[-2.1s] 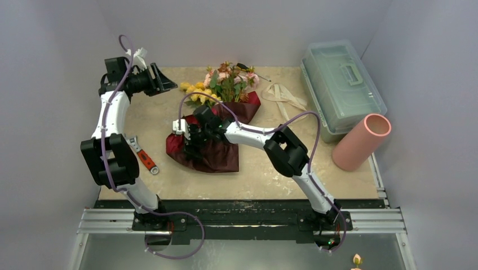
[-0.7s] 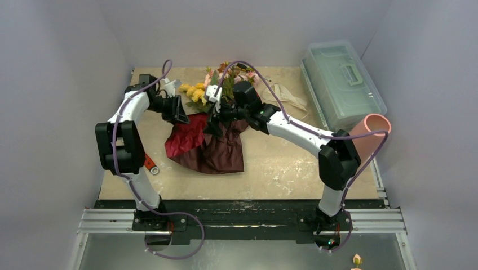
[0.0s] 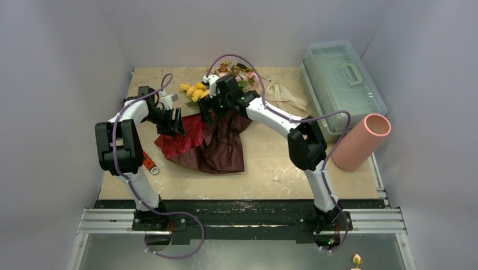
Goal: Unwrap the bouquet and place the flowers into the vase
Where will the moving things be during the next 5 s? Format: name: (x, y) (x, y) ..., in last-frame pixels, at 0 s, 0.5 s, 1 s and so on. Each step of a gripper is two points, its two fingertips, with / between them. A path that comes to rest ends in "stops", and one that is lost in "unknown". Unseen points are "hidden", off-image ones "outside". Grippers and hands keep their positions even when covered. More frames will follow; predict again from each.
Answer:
red wrapping paper: (210, 138) (209, 138) (210, 139) (211, 139) (220, 140) (223, 137) stops
robot's left gripper: (176, 135)/(186, 134) (174, 137)/(186, 137) (173, 138)/(185, 137) (173, 136)/(184, 136) (171, 132)/(183, 132) (170, 127)/(180, 127) (170, 126)/(183, 126) (161, 115)/(179, 117) (155, 112)/(171, 114) (173, 115)/(181, 117) (178, 110)/(178, 110)
robot's right gripper: (202, 120)/(216, 110) (206, 122)/(219, 114) (215, 123)/(215, 122) (250, 116)/(251, 116) (279, 140)/(280, 139) (287, 146)/(288, 145) (271, 137)/(282, 126) (262, 119)/(274, 111) (264, 122)/(274, 115) (267, 122)/(271, 120) (269, 121)/(269, 121)

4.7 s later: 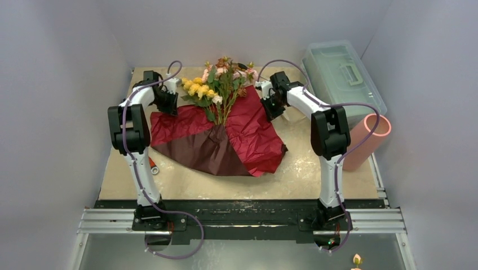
robot's left gripper: (176, 114)/(178, 115) (180, 107)/(180, 107) (179, 100)/(183, 101) (171, 90)/(187, 97) (198, 99)/(207, 104) (207, 115)/(214, 118) (208, 128)/(213, 131) (197, 135)/(199, 146) (184, 102)/(191, 111) (180, 129)/(188, 137) (185, 152)/(191, 168)
robot's right gripper: (268, 121)/(269, 121) (270, 116)/(271, 115) (272, 111)/(273, 110) (268, 102)/(279, 94) (261, 129)/(268, 123) (269, 148)/(277, 140) (268, 149)/(276, 140) (243, 138)/(248, 129) (221, 161)/(222, 153) (216, 175)/(218, 162) (233, 155)/(237, 145)

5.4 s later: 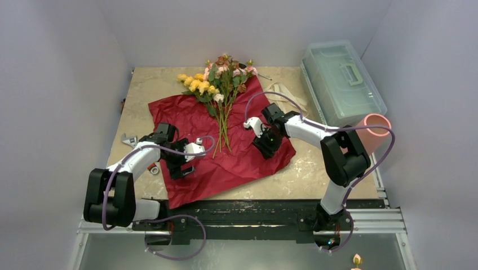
pink flower stem: (235, 93) (235, 93) (235, 93) (235, 93) (235, 93) (235, 93) (234, 93) (233, 93) (234, 91) (244, 74) (286, 57)
yellow flower stem: (206, 99) (206, 99) (207, 100) (207, 100) (207, 100) (207, 100) (207, 100) (206, 101) (198, 105) stops
robot's left gripper: (180, 158)/(184, 177) (179, 159)/(183, 178) (168, 153)/(174, 170) (183, 116)/(195, 126) (204, 117)/(213, 117) (208, 120)/(216, 120) (210, 115)/(219, 115) (216, 109)/(227, 111) (213, 107)/(226, 110) (211, 108)/(224, 113) (213, 108)/(228, 116)
robot's right gripper: (265, 159)/(269, 151) (282, 163)/(287, 154) (288, 167)/(293, 158) (271, 135)/(278, 126) (241, 111)/(250, 107) (229, 108)/(235, 108) (229, 106)/(233, 107) (229, 107)/(230, 108) (229, 106)/(230, 106) (237, 89)/(237, 89) (246, 76)/(247, 76)

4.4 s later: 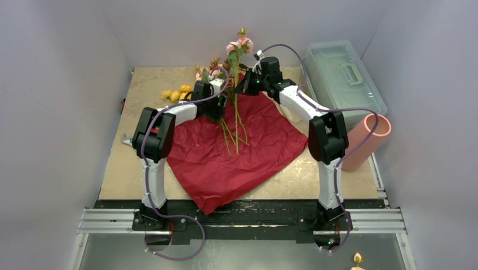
pink flower stem: (238, 77) (280, 59) (322, 41) (409, 52) (467, 57) (473, 48) (459, 49) (427, 70) (418, 96) (425, 100) (425, 99)
robot's left gripper: (210, 108)/(224, 113) (212, 109)/(227, 116) (217, 89)/(232, 99) (217, 90)/(232, 99) (216, 87)/(232, 96) (216, 90)/(232, 98) (216, 90)/(232, 98) (215, 89)/(232, 97) (216, 93)/(232, 99) (217, 90)/(234, 94) (222, 93)/(238, 95)
robot's right gripper: (235, 91)/(235, 91) (245, 79)/(245, 79) (290, 48)/(291, 48) (398, 59)/(399, 59) (448, 73)/(449, 73) (456, 64)/(457, 65) (436, 68)/(437, 69) (398, 100)/(399, 101) (379, 114)/(387, 118) (370, 113)/(389, 122) (360, 98)/(390, 102)

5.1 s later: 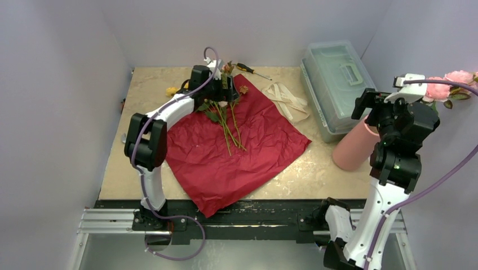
rust-orange rose stem: (234, 101) (234, 101) (236, 100) (240, 96) (247, 72) (261, 56) (281, 59) (295, 60) (307, 58) (356, 64) (397, 64)
robot's left gripper: (223, 95)/(239, 96) (234, 109)/(246, 108) (232, 114)/(242, 112) (239, 108)/(240, 107) (243, 92)/(244, 91) (257, 79)/(258, 79) (274, 90)/(275, 91) (282, 92)/(283, 92) (277, 87)/(289, 102) (264, 85)/(279, 96) (260, 90)/(276, 98)
robot's right gripper: (359, 98)/(388, 101) (352, 97)/(380, 98) (352, 92)/(379, 93) (344, 90)/(368, 89) (319, 88)/(337, 86) (294, 81)/(307, 78) (281, 65)/(292, 62) (285, 59)/(296, 59) (295, 60)/(296, 60) (344, 66)/(345, 66) (383, 73)/(384, 73)

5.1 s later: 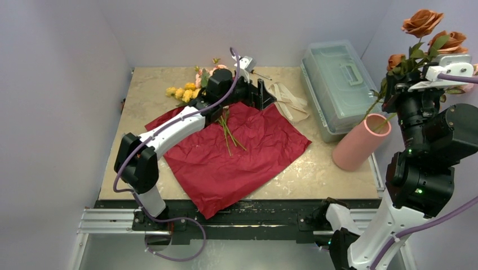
rust-orange rose stem: (406, 63) (426, 51) (401, 67) (389, 88) (386, 97) (381, 104) stops
robot's left gripper: (260, 91)/(275, 99) (256, 96)/(272, 103) (246, 93)/(264, 98) (231, 93)/(250, 95) (224, 98)/(242, 97) (220, 99)/(239, 97) (216, 100)/(231, 99) (217, 106)/(222, 105) (217, 108)/(220, 106) (217, 109)/(219, 108) (216, 100)/(217, 100)
robot's right gripper: (394, 70)/(395, 70) (419, 58)/(420, 58) (392, 73)/(393, 73) (379, 92)/(381, 92) (374, 98)/(389, 102) (376, 93)/(406, 101) (379, 76)/(415, 80) (352, 64)/(386, 59) (344, 64)/(376, 58) (343, 64)/(374, 58) (339, 65)/(370, 58)

